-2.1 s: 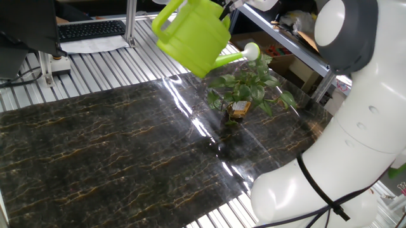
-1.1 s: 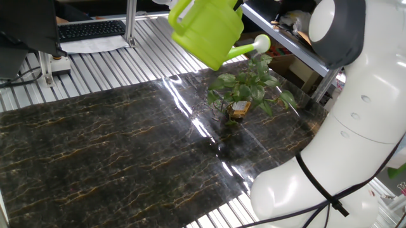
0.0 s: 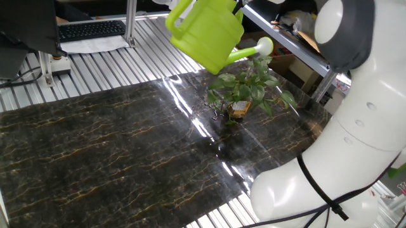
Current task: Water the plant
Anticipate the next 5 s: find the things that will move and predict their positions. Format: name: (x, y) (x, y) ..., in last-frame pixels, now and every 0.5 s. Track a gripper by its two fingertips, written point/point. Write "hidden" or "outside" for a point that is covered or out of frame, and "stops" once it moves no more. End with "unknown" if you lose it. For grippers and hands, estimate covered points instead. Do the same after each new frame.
green watering can: (209, 34) (207, 37) (208, 43) (208, 51) (205, 62) (204, 68) (202, 74) (199, 85) (194, 95) (189, 102) (186, 108)
gripper: (229, 13)/(225, 11) (228, 17)/(223, 15) (228, 22)/(223, 20) (225, 30)/(220, 27) (220, 38)/(214, 36) (214, 45)/(208, 43) (213, 49)/(206, 47) (208, 57)/(202, 56) (200, 70)/(194, 70) (194, 80)/(188, 80) (191, 86)/(185, 86)

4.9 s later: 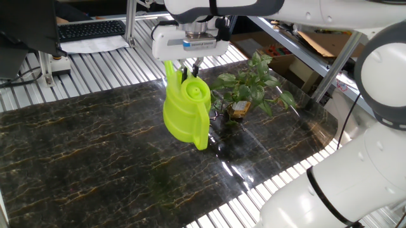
green watering can: (187, 107) (182, 111) (178, 116) (177, 118) (175, 119) (170, 121) (167, 123) (164, 121) stops
gripper: (191, 84)/(186, 85) (187, 91)/(182, 92) (184, 97)/(179, 98) (184, 99)/(179, 101) (181, 101)/(177, 103) (177, 103)/(173, 105) (173, 105)/(168, 107) (169, 104)/(165, 106) (167, 103)/(163, 105) stops

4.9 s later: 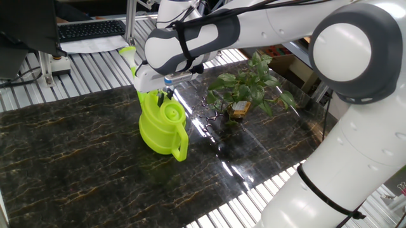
gripper: (166, 104)/(162, 105) (166, 105)/(162, 106) (165, 104)/(161, 106) (165, 105)/(160, 106) (165, 105)/(160, 106) (165, 103)/(160, 105) (165, 104)/(160, 106) (165, 105)/(160, 106) (165, 104)/(160, 106) (165, 104)/(160, 106) (170, 101)/(153, 107)

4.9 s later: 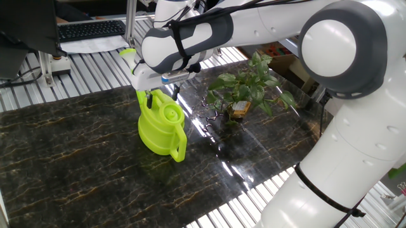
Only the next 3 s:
gripper: (165, 104)/(160, 106) (173, 95)/(151, 102) (175, 82)/(152, 88) (185, 65)/(161, 70) (188, 62)/(164, 67) stops

